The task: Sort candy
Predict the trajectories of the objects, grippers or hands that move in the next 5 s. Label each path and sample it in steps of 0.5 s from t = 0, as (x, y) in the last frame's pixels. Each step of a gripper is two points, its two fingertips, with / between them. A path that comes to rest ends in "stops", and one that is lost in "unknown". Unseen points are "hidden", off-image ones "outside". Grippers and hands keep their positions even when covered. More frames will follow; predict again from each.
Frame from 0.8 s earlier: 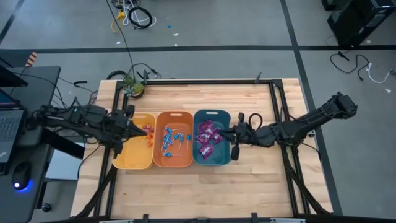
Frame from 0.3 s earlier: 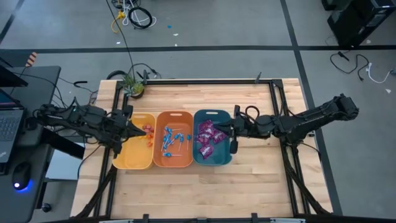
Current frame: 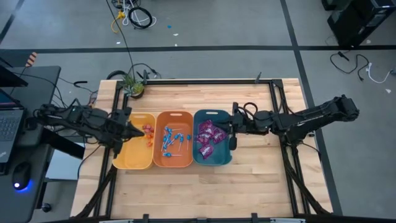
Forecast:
robot's right gripper: (212, 123)/(212, 123) (210, 126)/(210, 126) (209, 131)/(209, 131) (210, 134)/(210, 134) (213, 128)/(213, 128) (218, 118)/(218, 118) (231, 120)/(231, 120) (248, 121)/(248, 121) (255, 122)/(255, 122) (262, 118)/(262, 118) (252, 127)/(252, 127)

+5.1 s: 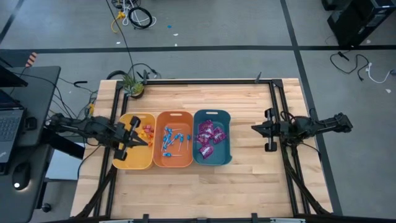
robot's left gripper: (147, 144)/(147, 144) (152, 148)/(152, 148) (154, 137)/(154, 137) stops

